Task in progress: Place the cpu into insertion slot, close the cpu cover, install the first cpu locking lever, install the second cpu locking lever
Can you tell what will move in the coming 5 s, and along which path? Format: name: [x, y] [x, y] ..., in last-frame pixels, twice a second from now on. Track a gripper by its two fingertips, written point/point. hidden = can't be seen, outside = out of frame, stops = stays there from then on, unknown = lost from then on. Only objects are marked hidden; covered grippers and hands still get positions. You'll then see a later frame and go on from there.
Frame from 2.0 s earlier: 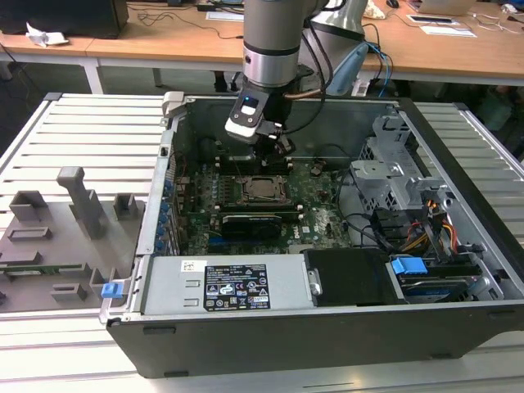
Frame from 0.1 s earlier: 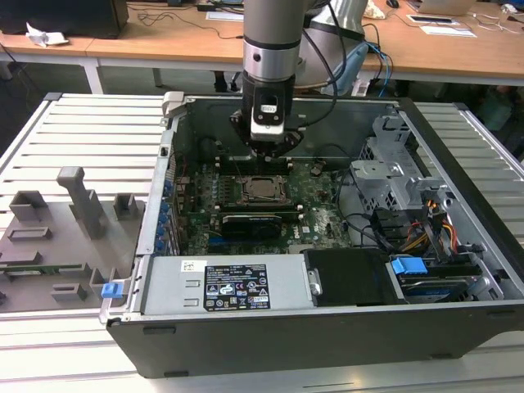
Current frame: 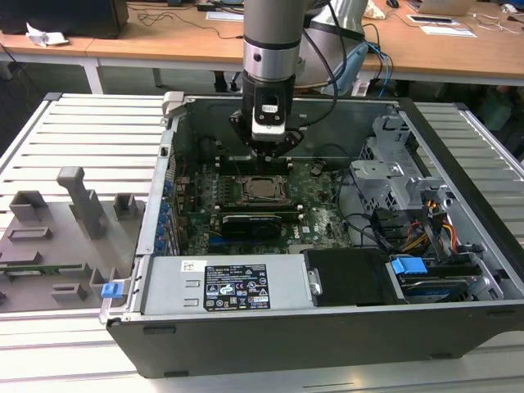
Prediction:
gripper: [263, 170]/[263, 170] [263, 170]/[263, 170] [263, 170]/[263, 170] [263, 170]/[263, 170] [263, 170]/[263, 170] [263, 170]/[262, 170] [263, 169]/[262, 169] [263, 169]/[262, 169] [258, 169]/[258, 169] [253, 169]/[253, 169] [247, 169]/[246, 169]

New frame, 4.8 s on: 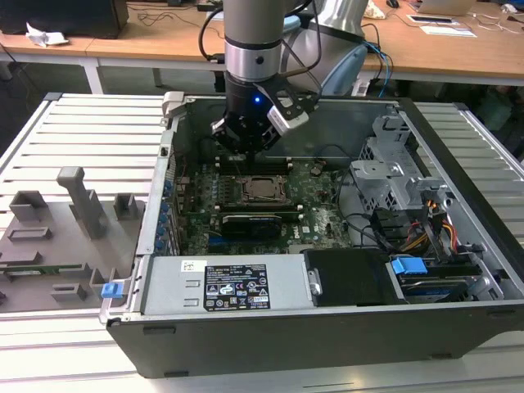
gripper: [249, 169]/[248, 169] [243, 169]/[243, 169] [237, 169]/[237, 169] [232, 169]/[232, 169] [229, 169]/[229, 169] [228, 167]/[227, 167] [226, 166]/[226, 166] [225, 164]/[225, 164] [225, 161]/[225, 161] [226, 159]/[225, 159] [230, 159]/[230, 159]

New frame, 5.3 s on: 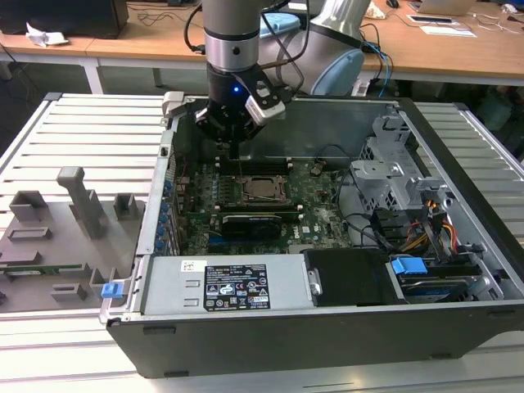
metal CPU locking lever: [240, 166] [242, 165] [243, 165] [244, 165] [246, 165] [253, 166] [255, 166] stops
gripper: [234, 158]/[234, 158] [238, 159]/[238, 159] [239, 159]/[239, 159] [240, 160]/[240, 160] [242, 160]/[241, 160] [246, 160]/[246, 160] [252, 160]/[251, 160] [253, 160]/[253, 160] [256, 160]/[255, 160] [258, 162]/[258, 162] [262, 164]/[262, 164]

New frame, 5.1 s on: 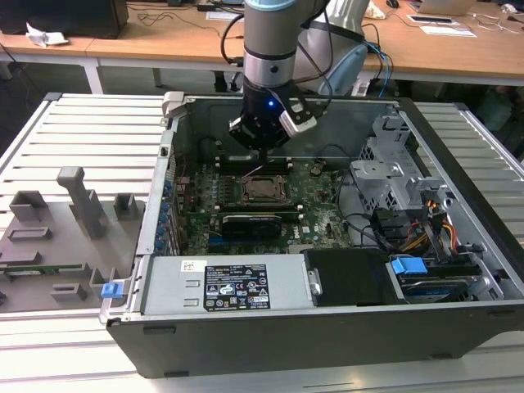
gripper: [263, 164]/[262, 164] [266, 167]/[266, 167] [268, 169]/[268, 169] [268, 170]/[268, 170] [269, 172]/[269, 172] stops

